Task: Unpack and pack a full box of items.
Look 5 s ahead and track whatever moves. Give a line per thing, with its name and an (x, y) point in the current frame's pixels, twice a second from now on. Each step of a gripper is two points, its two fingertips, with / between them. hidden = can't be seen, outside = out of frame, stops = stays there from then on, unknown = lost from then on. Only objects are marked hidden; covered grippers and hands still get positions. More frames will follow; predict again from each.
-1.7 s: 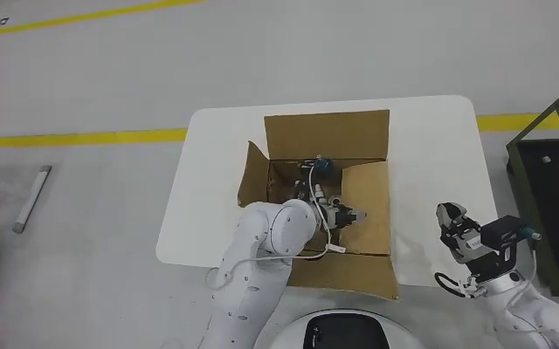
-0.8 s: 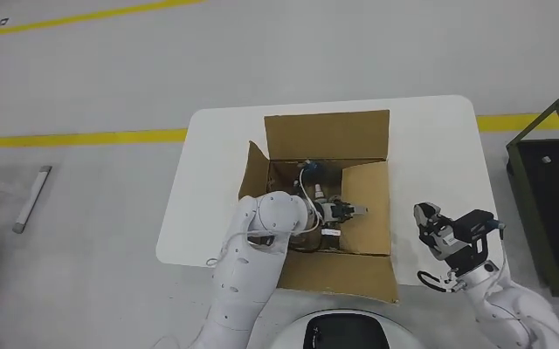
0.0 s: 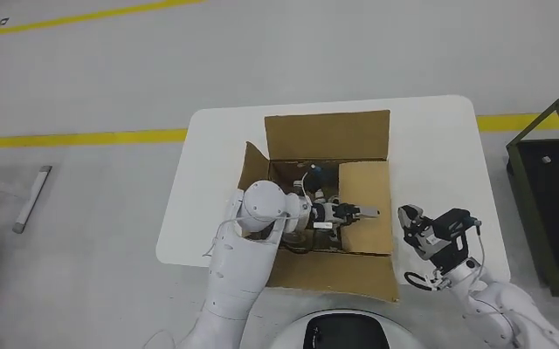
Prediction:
robot's left gripper: (342, 231)/(380, 212) (372, 225)/(415, 208) (412, 244)/(471, 240) (414, 247)/(476, 243) (411, 244)/(472, 240) (410, 243)/(470, 238) (400, 226)/(458, 219) (329, 177)/(382, 173) (286, 168)/(288, 168) (261, 160)/(262, 160) (248, 159)/(249, 158)
robot's right gripper: (396, 208)/(397, 208) (436, 199)/(459, 192) (470, 204)/(506, 194) (483, 184)/(516, 183) (450, 185)/(463, 182) (430, 189)/(444, 184) (429, 190)/(429, 190) (430, 189)/(430, 189) (426, 189)/(426, 189) (429, 190)/(429, 190) (439, 188)/(439, 188)

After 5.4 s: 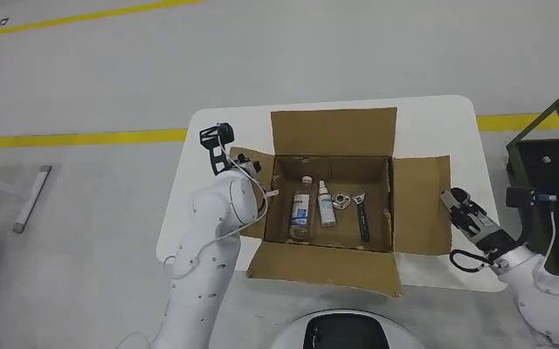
robot's left gripper: (246, 162)/(249, 161) (241, 159)/(293, 149) (291, 179)/(349, 186) (296, 188)/(353, 200) (290, 189)/(345, 202) (287, 200)/(339, 214) (288, 202)/(339, 215) (287, 198)/(336, 206) (294, 198)/(322, 203) (291, 204)/(324, 211) (282, 206)/(320, 214)
robot's right gripper: (440, 192)/(441, 192) (443, 190)/(443, 190) (463, 184)/(491, 180) (489, 178)/(490, 177) (488, 180)/(488, 180) (488, 182)/(488, 182) (483, 181)/(483, 181) (481, 181)/(482, 181) stops

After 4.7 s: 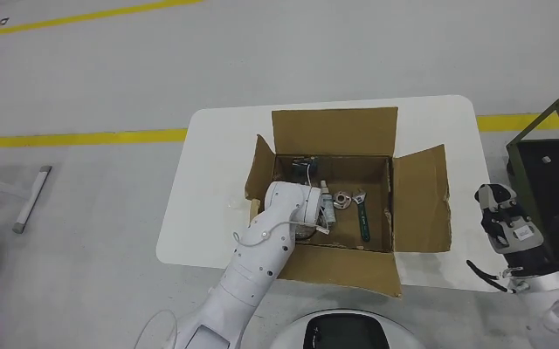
cardboard box: (331, 202) (331, 202) (331, 202) (331, 202) (339, 198) (351, 193) (358, 190) (362, 189) stops
clear plastic water bottle: (302, 209) (302, 209) (303, 208) (305, 204) (304, 187) (281, 163) (256, 150) (245, 147) hidden hidden hidden
white spray bottle: (327, 204) (327, 204) (327, 204) (327, 204) (331, 202) (342, 197) (349, 194) (352, 194) stops
round metal flange: (341, 201) (341, 201) (341, 201) (341, 201) (347, 198) (357, 194) (363, 192) (366, 191) stops
green-handled adjustable wrench: (362, 216) (362, 216) (362, 216) (362, 216) (369, 213) (378, 210) (384, 209) (388, 208) stops
robot's left gripper: (286, 205)/(325, 213) (282, 207)/(319, 216) (289, 212)/(310, 217) (292, 205)/(315, 209) (296, 189)/(321, 195) (270, 157)/(297, 159) (242, 153)/(268, 152) (230, 142)/(258, 140) (203, 163)/(229, 161) (219, 203)/(242, 205) (233, 220)/(254, 223)
robot's right gripper: (479, 184)/(480, 184) (479, 184)/(480, 184) (475, 184)/(484, 181) (450, 195)/(454, 191) (437, 195)/(437, 195) (464, 188)/(464, 188) (466, 190)/(466, 190) (471, 185)/(476, 185) (480, 182)/(481, 182) stops

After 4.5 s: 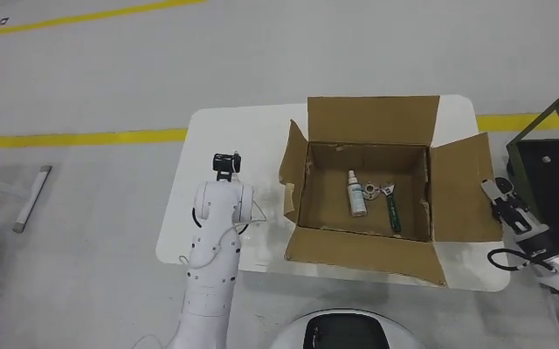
robot's left gripper: (219, 203)/(242, 205) (233, 220)/(254, 223) (240, 224)/(261, 228) (231, 222)/(270, 231) (231, 202)/(279, 210) (229, 199)/(279, 201) stops
robot's right gripper: (481, 180)/(482, 180) (480, 180)/(480, 180) (480, 180)/(480, 180) (477, 182)/(485, 181) (494, 175)/(535, 157) (396, 184)/(401, 181) (404, 183)/(405, 183) (373, 181)/(373, 181) (372, 176)/(373, 176) (352, 181)/(353, 180) (341, 188)/(361, 180)

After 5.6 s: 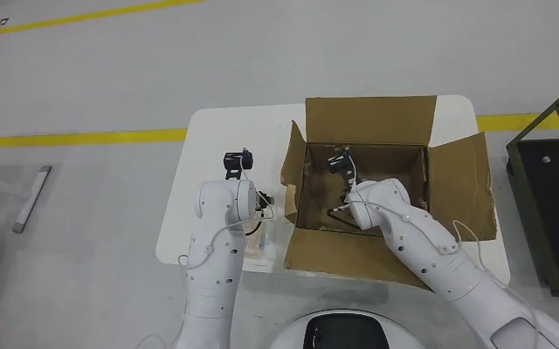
white spray bottle: hidden hidden hidden hidden hidden hidden hidden hidden (422, 151) (517, 184) (524, 229)
robot's right gripper: (341, 196)/(365, 187) (337, 199)/(360, 190) (335, 193)/(358, 183) (335, 193)/(360, 184) (336, 194)/(361, 185) (335, 198)/(358, 189) (340, 198)/(354, 193) (336, 181)/(349, 177) (409, 131)/(418, 134) (521, 168)/(535, 176) (507, 223)/(529, 228)

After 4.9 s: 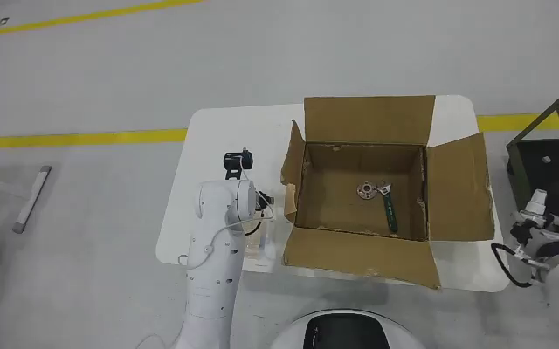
white spray bottle: (529, 225) (504, 247) (484, 260) (472, 261) (467, 262) (465, 262) (464, 262) (463, 262) (461, 262) (459, 262) hidden
robot's right gripper: (514, 214)/(536, 220) (484, 243)/(505, 243) (469, 247)/(488, 247) (460, 251)/(478, 251) (456, 252)/(474, 252) (451, 250)/(478, 251) (457, 242)/(496, 245) (545, 201)/outside (474, 138)/(475, 138) (403, 163)/(403, 163) (398, 167)/(399, 167)

